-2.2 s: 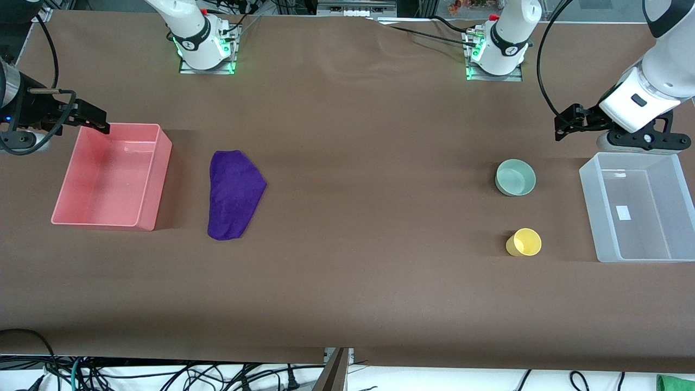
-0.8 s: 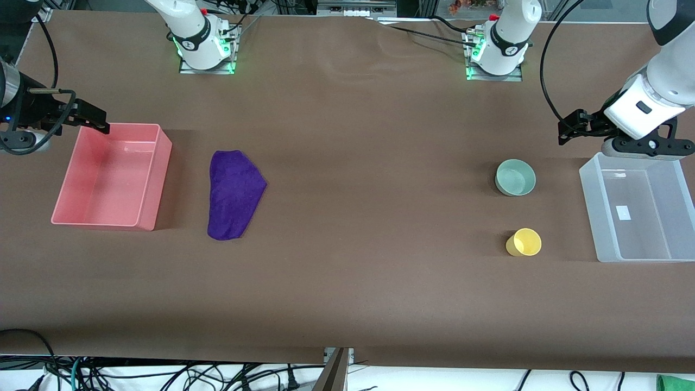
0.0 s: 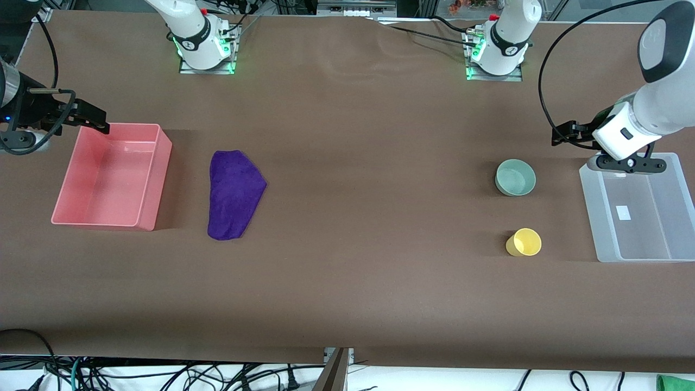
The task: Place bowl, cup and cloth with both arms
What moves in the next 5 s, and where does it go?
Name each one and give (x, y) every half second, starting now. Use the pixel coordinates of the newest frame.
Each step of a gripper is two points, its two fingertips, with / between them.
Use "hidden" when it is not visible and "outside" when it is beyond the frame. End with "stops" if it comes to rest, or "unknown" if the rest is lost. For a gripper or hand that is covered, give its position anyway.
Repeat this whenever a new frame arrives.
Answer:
green bowl: (516, 178) (516, 178) (516, 178) (531, 177) (547, 176) (580, 174) (644, 173) (656, 180) (656, 186) (651, 190) (646, 193)
robot's left gripper: (554, 141)/(591, 145) (557, 152)/(587, 161) (526, 172)/(552, 179) (521, 184)/(531, 187) (536, 187)/(537, 188) (608, 178)/(609, 179) (661, 180)/(662, 181) (677, 191)/(678, 191) (674, 196)/(674, 197) (672, 199)/(673, 199) (667, 202)/(668, 202)
robot's right gripper: (63, 131)/(106, 130) (63, 131)/(106, 130) (63, 131)/(106, 130) (62, 131)/(106, 130) (82, 147)/(123, 145) (119, 170)/(156, 167) (178, 186)/(209, 186) (209, 195)/(237, 196) (220, 200)/(247, 199) (226, 200)/(243, 199) (233, 201)/(235, 200)

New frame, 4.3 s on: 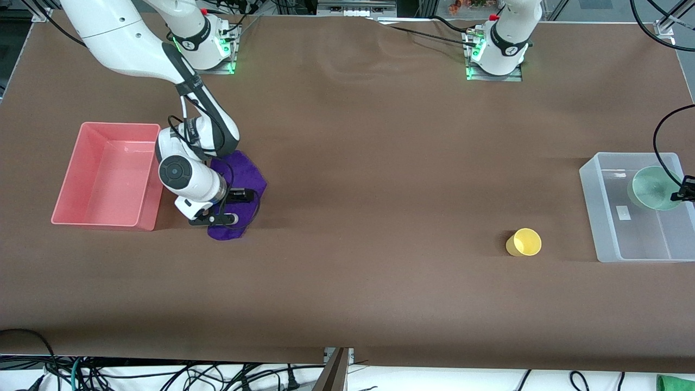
green bowl: (654, 189) (648, 192) (643, 195) (640, 195) (637, 194) (635, 194) (630, 196) hidden hidden hidden (628, 198)
yellow cup: (523, 242) (523, 242) (523, 242) (523, 242) (523, 242) (523, 242) (523, 242) (523, 242) (523, 242) (537, 238) (605, 217)
purple cloth: (233, 193) (229, 195) (224, 197) (183, 189) (133, 178) (94, 169) (110, 170) (119, 172) (122, 175) stops
robot's left gripper: (673, 198)/(674, 198) (670, 199)/(671, 200) (661, 205)/(662, 205) (658, 204)/(659, 205) (654, 206)/(655, 207) (648, 203)/(652, 205) (649, 215)/(679, 230) (537, 233)/(567, 244) (531, 240)/(552, 246) (531, 244)/(532, 244) (597, 224)/(598, 225)
robot's right gripper: (220, 201)/(247, 200) (231, 200)/(239, 200) (225, 201)/(228, 201) (167, 193)/(169, 192) (98, 174)/(100, 174) (87, 169)/(89, 169) (105, 167)/(108, 167) (97, 169)/(114, 165) (73, 170)/(107, 160) (99, 151)/(138, 146) (64, 148)/(108, 145)

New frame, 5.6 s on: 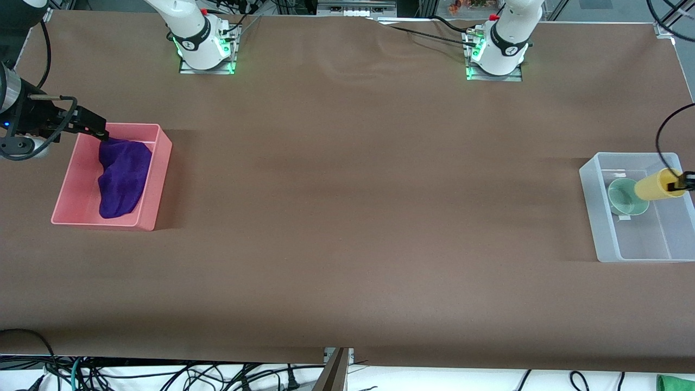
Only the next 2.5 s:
yellow cup: (658, 185) (637, 199) (631, 201) stops
robot's left gripper: (670, 188)/(671, 188) (645, 203)/(647, 203) (654, 205)/(671, 210) (636, 192)/(672, 203) (582, 179)/(624, 183) (580, 150)/(623, 153)

